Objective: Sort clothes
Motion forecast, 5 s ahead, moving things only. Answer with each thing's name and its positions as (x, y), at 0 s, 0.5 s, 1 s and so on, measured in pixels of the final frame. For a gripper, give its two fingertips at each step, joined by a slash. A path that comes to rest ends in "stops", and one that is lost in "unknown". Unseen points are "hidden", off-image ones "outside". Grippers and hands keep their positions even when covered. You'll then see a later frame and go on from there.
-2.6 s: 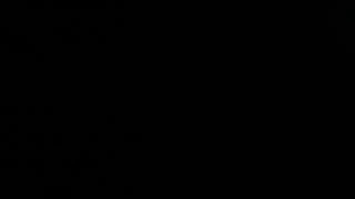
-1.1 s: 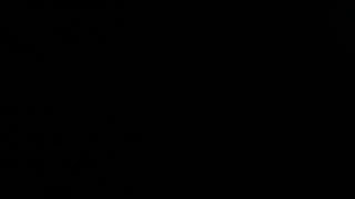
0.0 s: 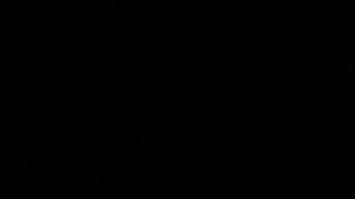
pink shirt: hidden hidden hidden hidden hidden hidden hidden (158, 111) (165, 104) (166, 102) (189, 111)
khaki trousers: hidden hidden hidden hidden hidden hidden hidden (261, 58) (225, 58) (216, 58) (205, 69)

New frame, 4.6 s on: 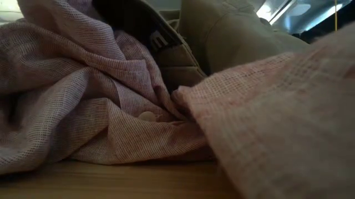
pink shirt: (166, 102) (192, 113) (205, 119) (195, 113) (176, 101) (157, 89) (75, 50) (151, 17) (196, 24) (192, 35) (186, 41)
khaki trousers: (216, 58) (203, 71) (197, 90) (197, 95) (199, 98) (200, 102) (183, 113) stops
dark navy garment: hidden (180, 34) hidden hidden hidden hidden (180, 34) (180, 35) (181, 38) (183, 42) hidden
right gripper: outside (89, 102)/(103, 105) (105, 132)/(114, 137) outside outside outside outside outside outside (196, 30)/(202, 31) (198, 44)/(204, 45)

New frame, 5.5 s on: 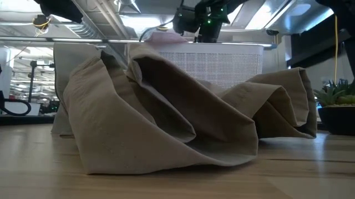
right gripper: (201, 64)/(206, 65) (181, 36)/(196, 39) (163, 19)/(174, 27) (177, 52)/(188, 57) (199, 65)/(204, 66) (191, 53)/(199, 55) (174, 5)/(186, 2) outside (214, 63)/(227, 65) (224, 60)/(239, 64) (216, 69)/(232, 74)

